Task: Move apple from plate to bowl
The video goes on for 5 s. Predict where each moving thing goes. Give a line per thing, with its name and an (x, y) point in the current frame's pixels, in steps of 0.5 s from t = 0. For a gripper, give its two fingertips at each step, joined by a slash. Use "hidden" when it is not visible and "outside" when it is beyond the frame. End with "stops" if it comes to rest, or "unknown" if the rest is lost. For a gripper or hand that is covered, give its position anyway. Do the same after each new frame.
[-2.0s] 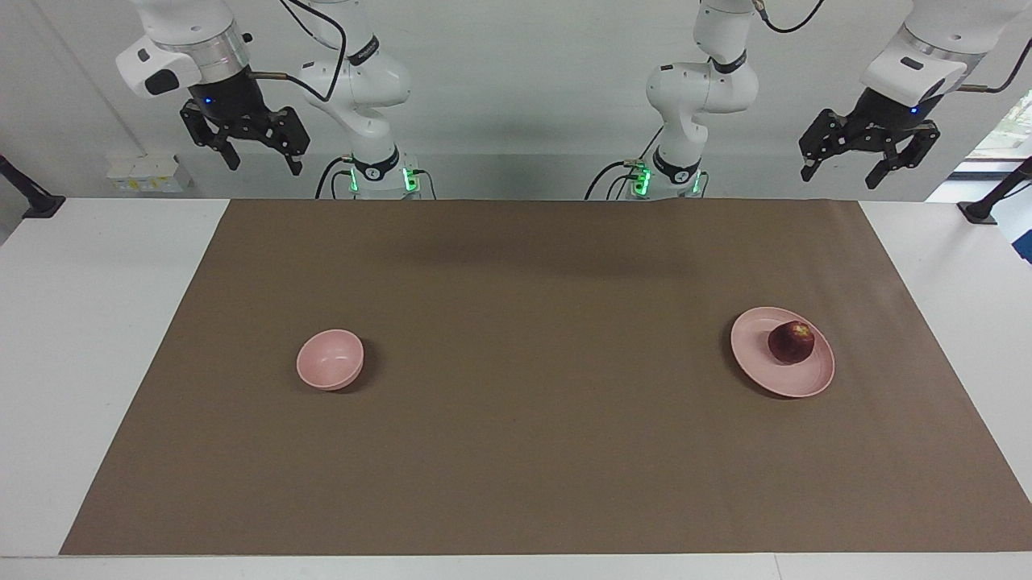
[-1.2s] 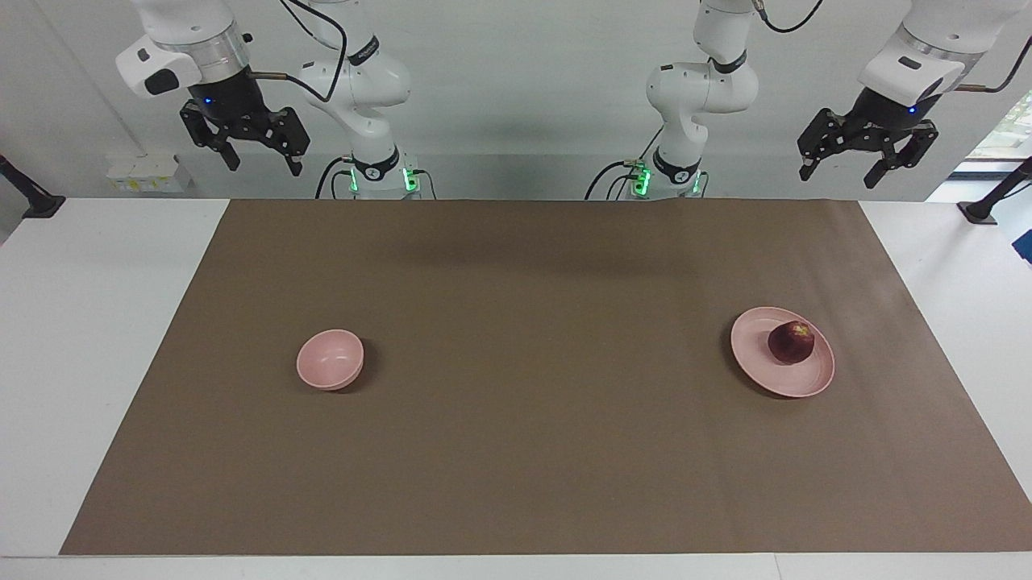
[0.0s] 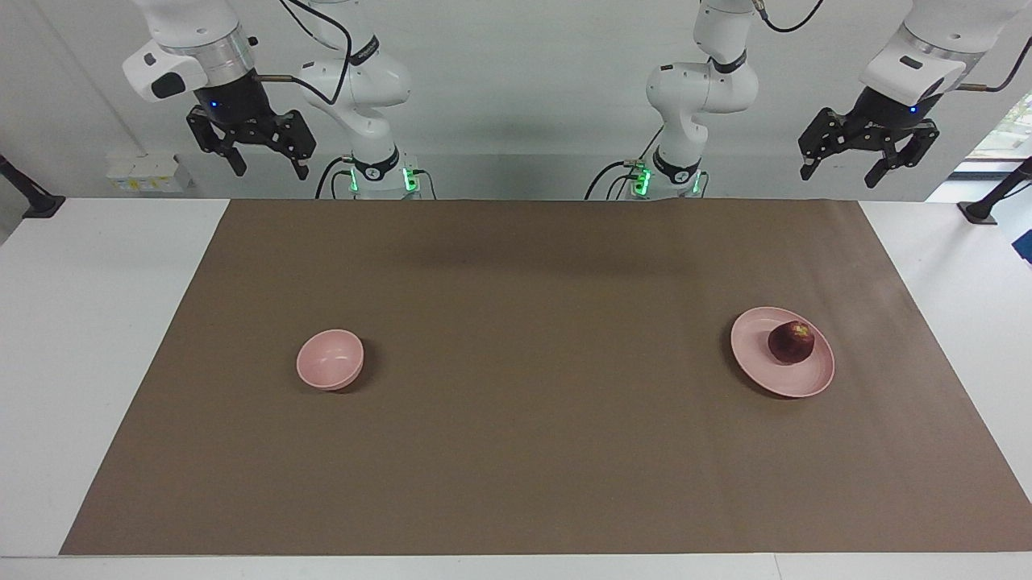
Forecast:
robot's left gripper: (808, 176)/(868, 183) (808, 176)/(868, 183) (811, 179)/(873, 185) (796, 186)/(855, 194) (782, 264)/(835, 269) (785, 304)/(833, 305) (772, 335)/(817, 335) (775, 339)/(820, 339) (776, 343)/(818, 342) stops
robot's right gripper: (244, 170)/(302, 174) (260, 182)/(318, 182) (278, 186)/(334, 184) (283, 186)/(338, 183) stops

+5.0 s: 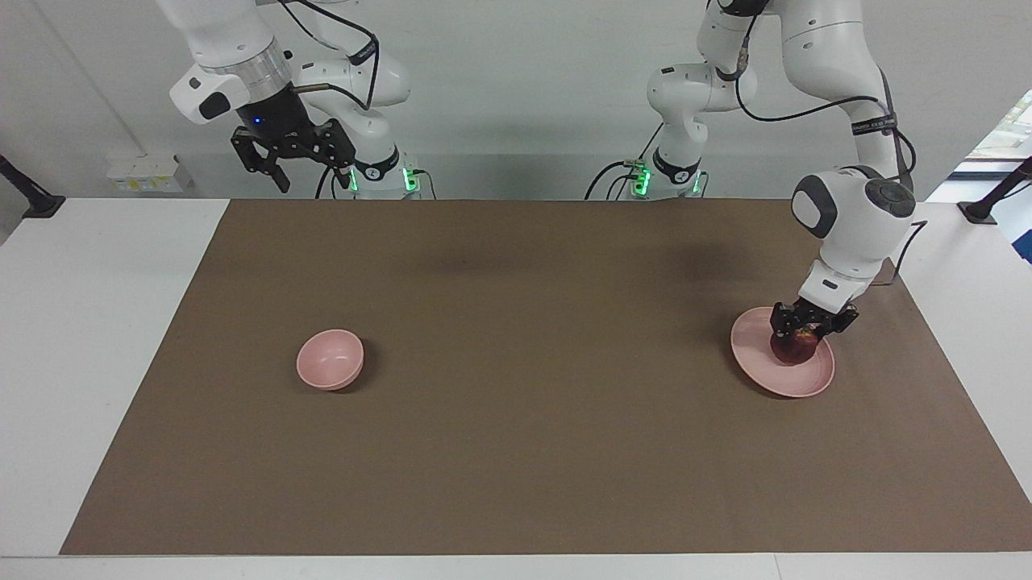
dark red apple: (793, 342) (792, 340) (774, 326) (705, 308) (662, 297) (565, 267) (535, 259) stops
robot's left gripper: (781, 344)/(812, 344) (781, 338)/(812, 338) (762, 325)/(793, 327) (692, 303)/(719, 312) (616, 277)/(637, 292) (557, 255)/(578, 275) (524, 245)/(546, 266) stops
robot's right gripper: (290, 187)/(345, 184) (294, 197)/(349, 194) (313, 221)/(366, 216) (378, 232)/(422, 231) (435, 221)/(463, 233) (475, 239)/(487, 268) (513, 240)/(523, 271) (517, 238)/(529, 269) (514, 237)/(527, 269) (516, 240)/(529, 270) (519, 246)/(529, 269)

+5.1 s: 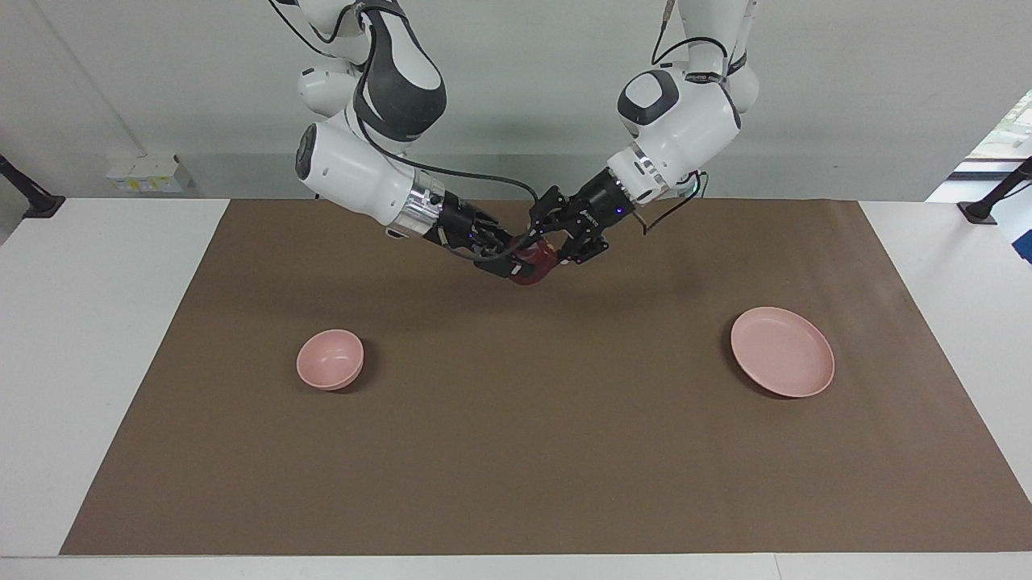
dark red apple: (532, 259) (532, 259) (531, 259) (514, 260) (470, 269) (426, 277) (378, 300) (328, 352) (325, 358) stops
robot's left gripper: (520, 246)/(542, 267) (519, 246)/(542, 266) (518, 246)/(541, 266) (521, 238)/(552, 267) (560, 258)/(590, 285) (598, 280)/(634, 303) (646, 301)/(690, 316) (700, 306)/(752, 315) (745, 277)/(804, 283) (746, 267)/(805, 273) (754, 259)/(815, 265)
robot's right gripper: (519, 246)/(529, 269) (518, 246)/(529, 269) (517, 246)/(529, 268) (516, 245)/(528, 267) (457, 255)/(476, 273) (387, 272)/(420, 280) (319, 315)/(356, 317) (313, 349)/(349, 351) (309, 350)/(344, 352) stops

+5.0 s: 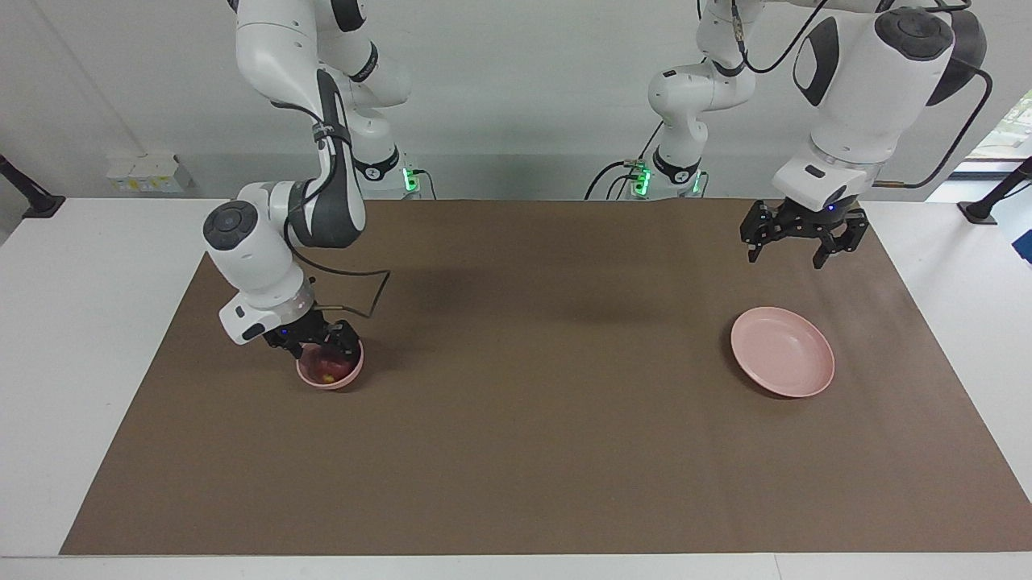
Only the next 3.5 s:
robot's left gripper: (754, 260)/(814, 265) (765, 258)/(826, 263) (766, 258)/(827, 262) (767, 257)/(828, 261) (785, 254)/(847, 256) (790, 250)/(852, 252) (788, 245)/(849, 246) (789, 196)/(850, 196)
robot's right gripper: (302, 353)/(347, 355) (269, 304)/(321, 306) (248, 203)/(303, 206) (240, 180)/(297, 184) (219, 159)/(277, 164) stops

